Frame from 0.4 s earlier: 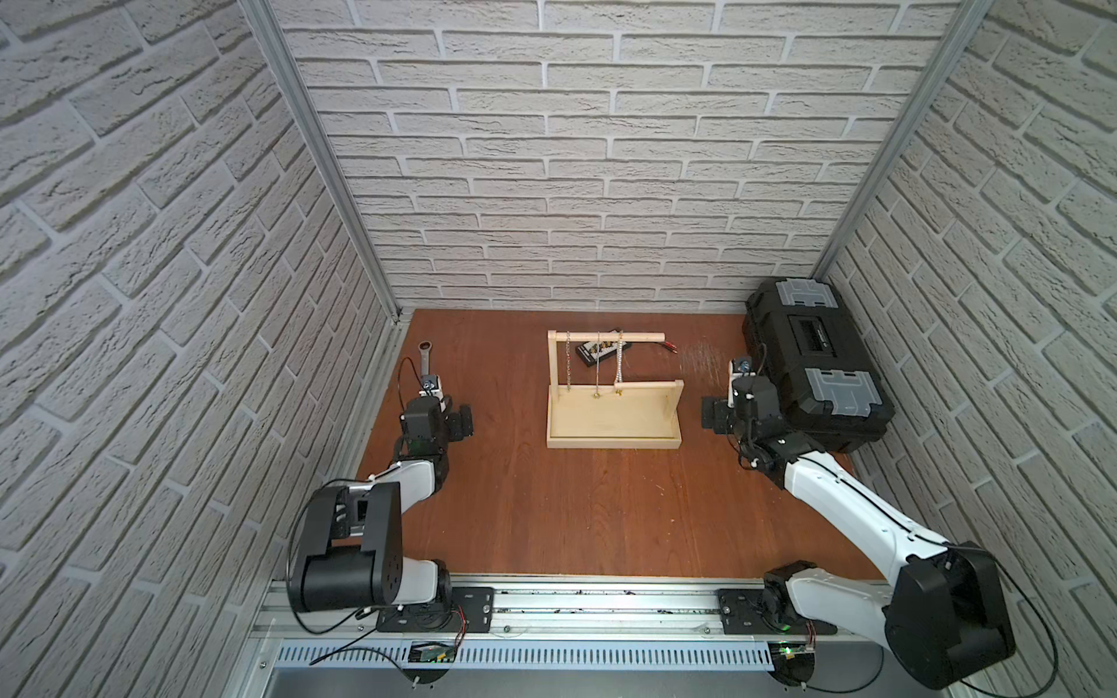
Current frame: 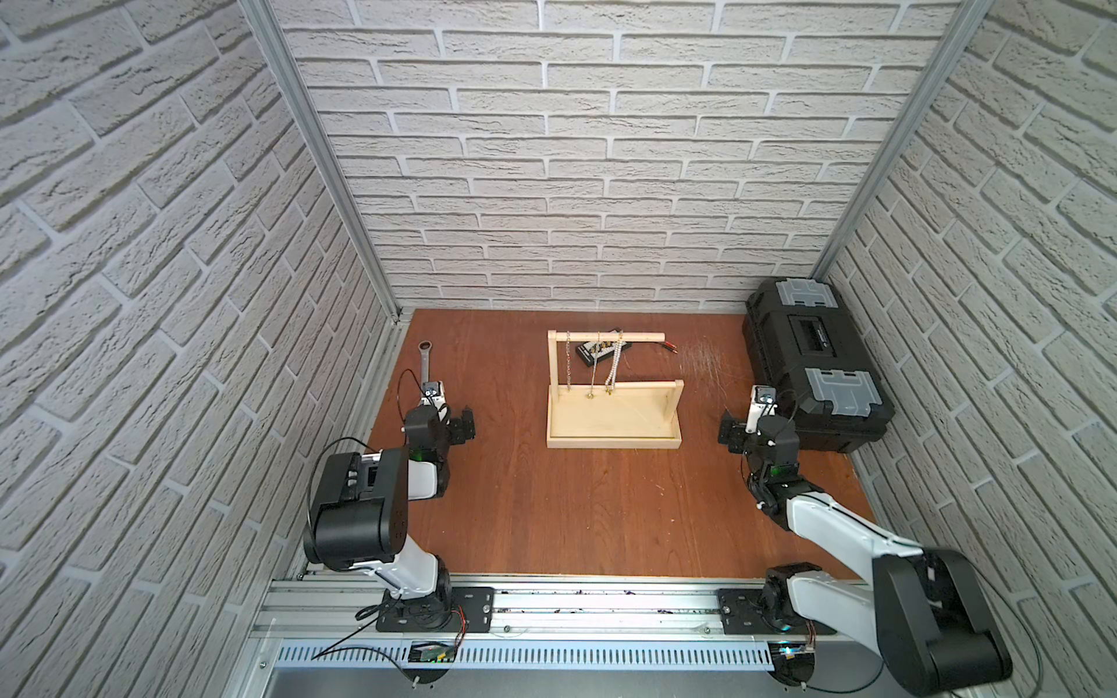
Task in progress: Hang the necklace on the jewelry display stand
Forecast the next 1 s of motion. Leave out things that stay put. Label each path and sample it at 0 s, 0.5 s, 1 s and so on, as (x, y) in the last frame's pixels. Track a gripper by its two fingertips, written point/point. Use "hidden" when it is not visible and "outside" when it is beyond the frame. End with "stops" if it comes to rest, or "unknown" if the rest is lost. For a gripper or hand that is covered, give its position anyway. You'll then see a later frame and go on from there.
robot's right gripper: (725, 412)/(767, 415) (704, 402)/(744, 399) (703, 406)/(743, 403)

